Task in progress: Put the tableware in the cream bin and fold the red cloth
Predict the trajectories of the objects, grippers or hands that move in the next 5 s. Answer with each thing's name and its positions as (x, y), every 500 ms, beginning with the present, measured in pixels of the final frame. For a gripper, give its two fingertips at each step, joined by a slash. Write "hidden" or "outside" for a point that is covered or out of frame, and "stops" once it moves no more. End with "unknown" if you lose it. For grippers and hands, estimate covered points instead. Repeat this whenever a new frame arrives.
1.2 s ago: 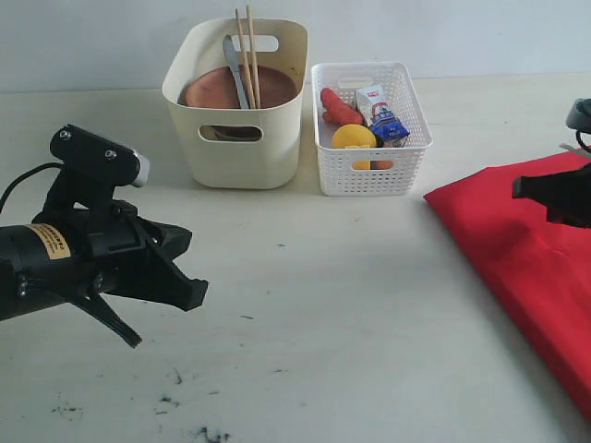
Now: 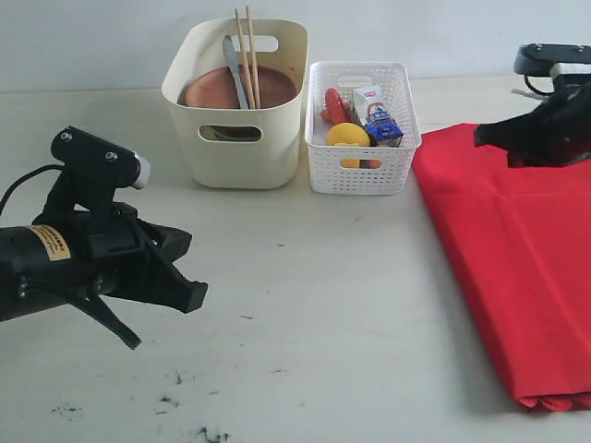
red cloth: (528, 254) (523, 224) (504, 164) (504, 162) (502, 157) stops
robot's left gripper: (210, 245)/(212, 246) (210, 245)/(212, 246) (210, 245)/(212, 246) (210, 245)/(212, 246) (210, 241)/(212, 242) (129, 187)/(131, 187) outside outside outside outside outside
robot's right gripper: (507, 162)/(508, 162) (514, 212)/(515, 212) (474, 151)/(475, 151) (545, 144)/(545, 144) (490, 130)/(490, 130) (570, 65)/(570, 65) (529, 106)/(529, 106) stops

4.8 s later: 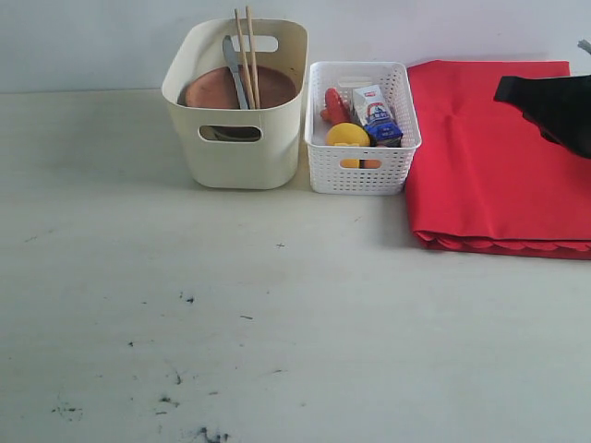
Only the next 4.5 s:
robot's right gripper: (528, 107)/(529, 107) (530, 112)/(531, 112) outside outside outside outside outside stops

